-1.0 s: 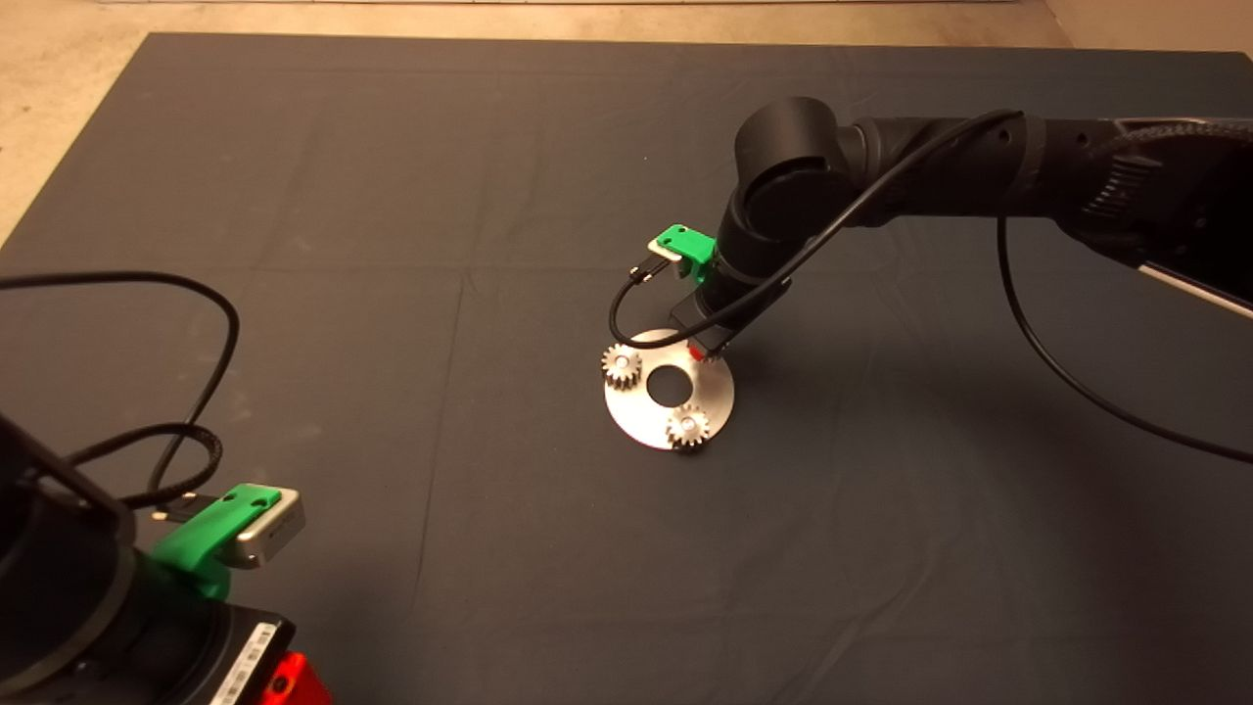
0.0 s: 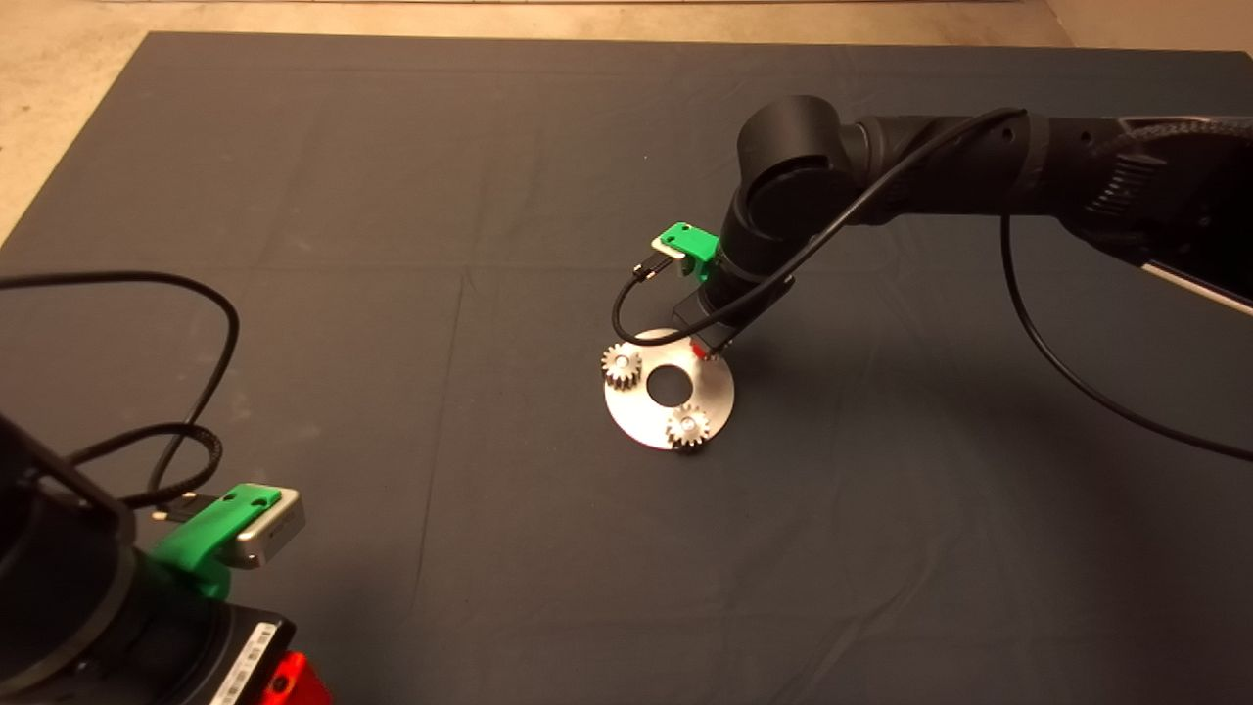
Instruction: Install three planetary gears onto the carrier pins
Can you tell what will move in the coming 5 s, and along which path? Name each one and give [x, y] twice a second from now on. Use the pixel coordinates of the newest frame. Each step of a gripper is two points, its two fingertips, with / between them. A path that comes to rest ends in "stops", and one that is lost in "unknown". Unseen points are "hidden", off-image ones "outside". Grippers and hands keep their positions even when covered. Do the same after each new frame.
robot's right gripper: [703, 350]/[726, 332] [704, 340]/[726, 322] [701, 345]/[724, 327] [701, 355]/[724, 337] [701, 353]/[724, 336] [701, 355]/[725, 337] [699, 356]/[727, 334] [709, 342]/[745, 314] [871, 370]/[920, 342] [1104, 560]/[1180, 527] [1127, 590]/[1220, 559]

